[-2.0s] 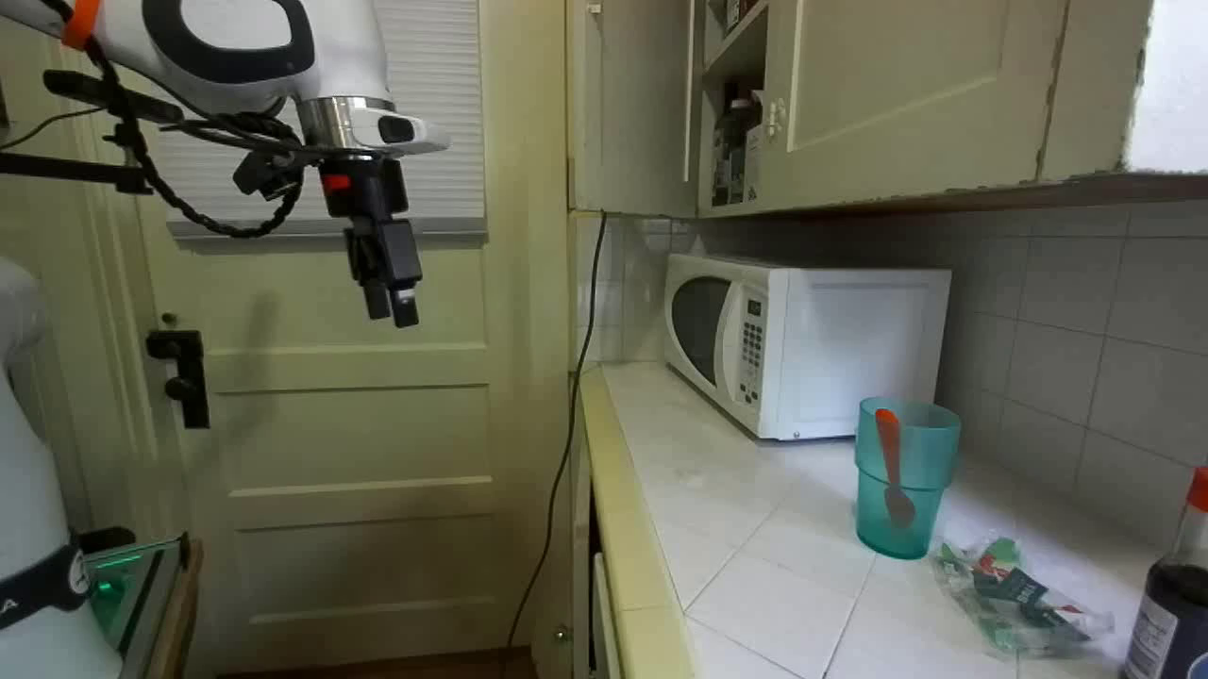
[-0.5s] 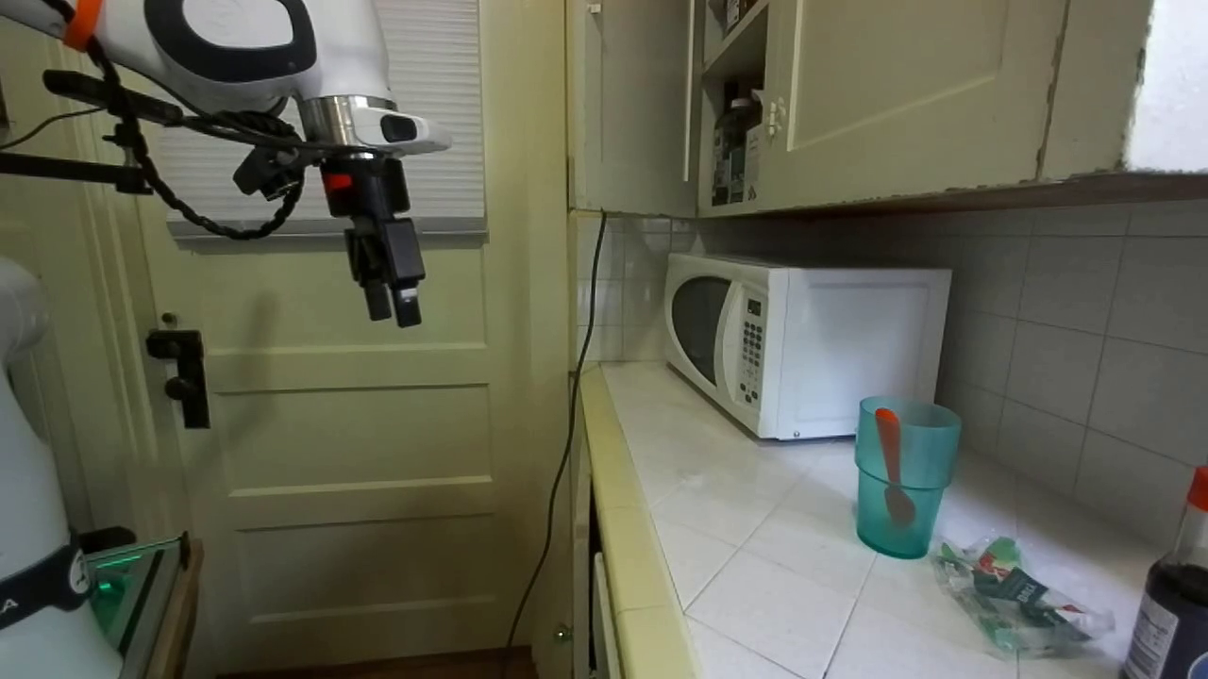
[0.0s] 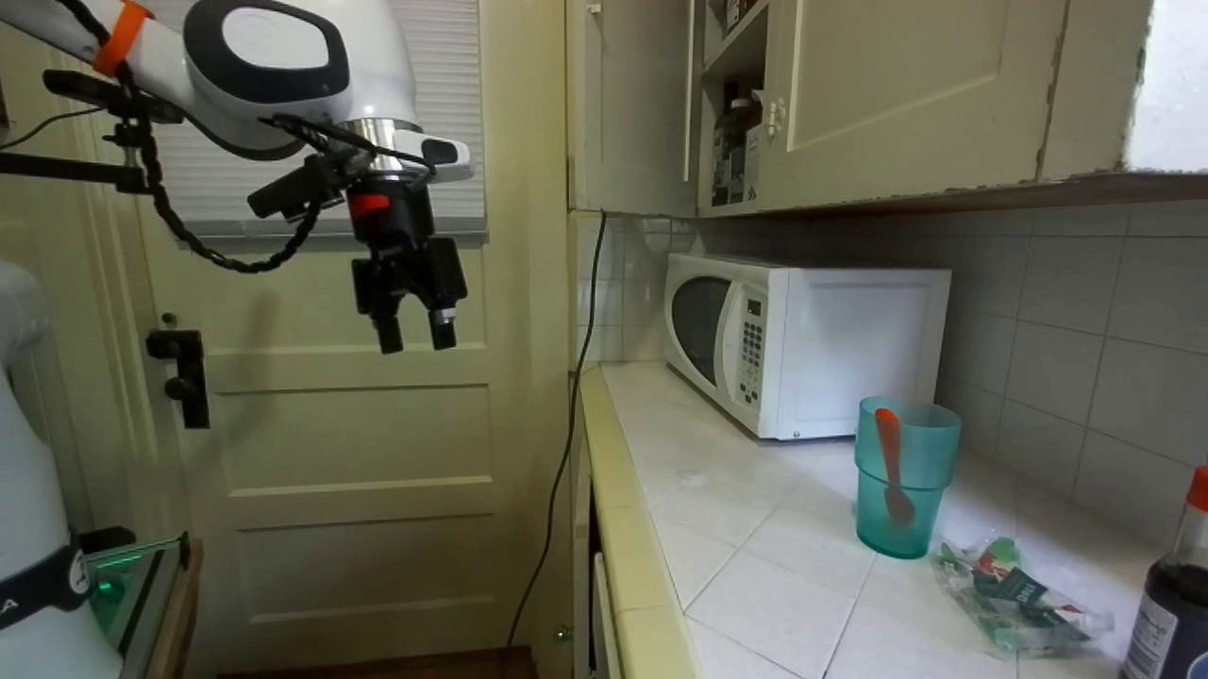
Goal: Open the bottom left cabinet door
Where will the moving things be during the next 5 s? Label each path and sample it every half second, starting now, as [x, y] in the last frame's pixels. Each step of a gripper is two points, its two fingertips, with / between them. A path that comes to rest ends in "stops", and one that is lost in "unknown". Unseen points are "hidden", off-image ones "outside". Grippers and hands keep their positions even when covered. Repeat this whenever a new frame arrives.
gripper: [446, 349]/[397, 354] [457, 396]/[399, 403] [459, 400]/[400, 407] [484, 440]/[427, 453] [531, 477]/[472, 490] [545, 505]/[486, 518] [550, 504]/[491, 518] [576, 488]/[524, 514] [569, 497]/[521, 525] [575, 509]/[529, 536] [587, 517]/[540, 545]

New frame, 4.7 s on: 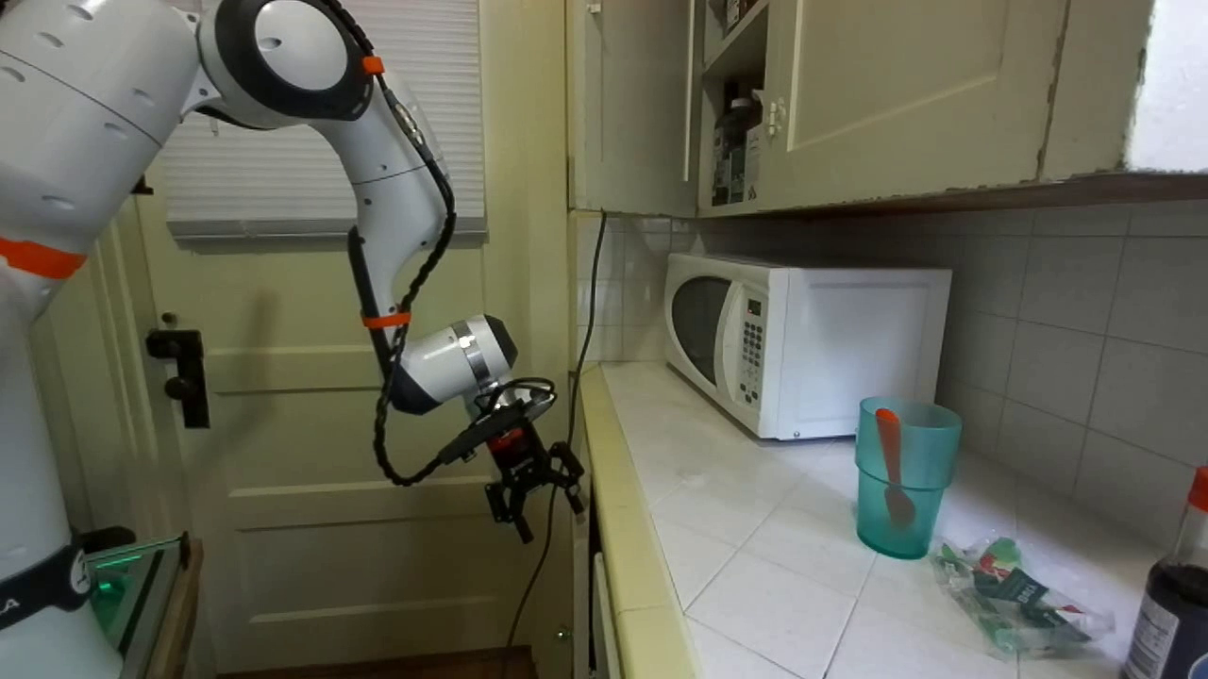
cream cabinet door: [581, 581] [581, 581] [562, 582] [541, 583] [504, 577] stops
gripper: [580, 512]/[533, 539] [590, 525]/[543, 552] [590, 537]/[540, 562] [547, 530]/[494, 548] [490, 514]/[436, 529] [481, 470]/[432, 491] [487, 431]/[439, 456] [511, 478]/[456, 498] [529, 494]/[478, 514] [532, 506]/[482, 526] [534, 501]/[493, 524]

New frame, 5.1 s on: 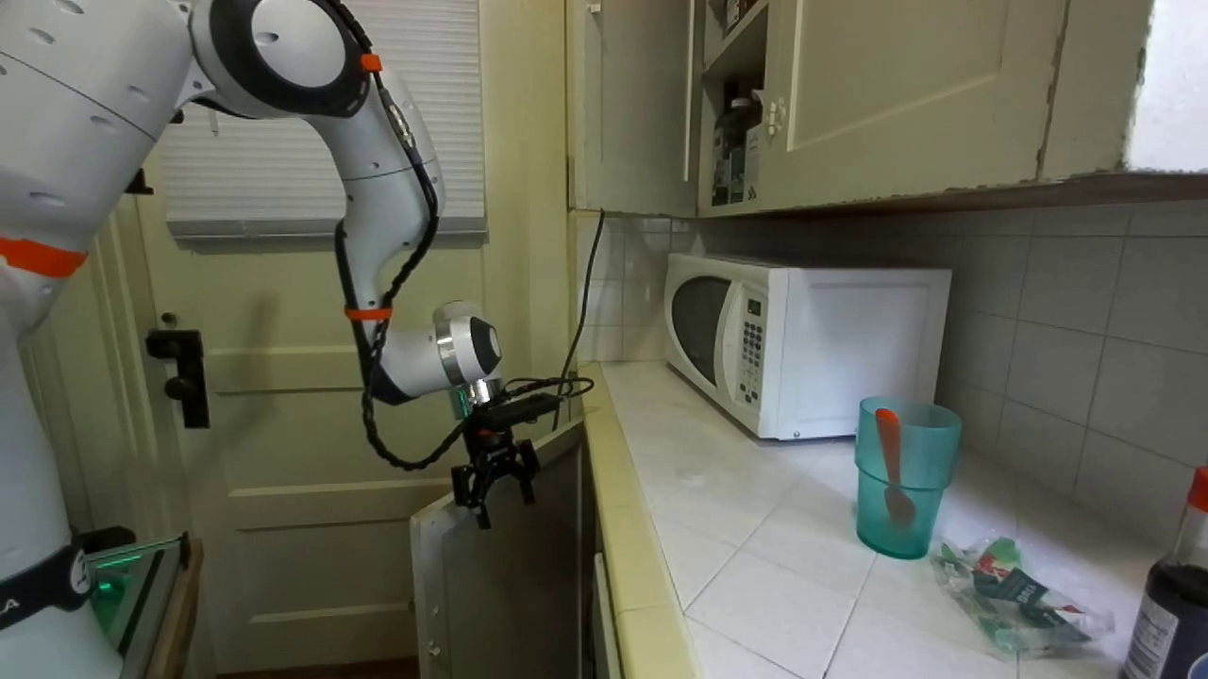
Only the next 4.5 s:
cream cabinet door: [502, 577] [493, 575] [478, 569] [470, 564] stops
gripper: [529, 503]/[489, 526] [501, 485]/[467, 508] [492, 470]/[466, 494] [492, 465]/[474, 486] [489, 492]/[466, 509] [459, 515]/[425, 531] [463, 508]/[430, 525] [445, 477]/[411, 492] [433, 482]/[394, 499] [412, 491]/[365, 505]

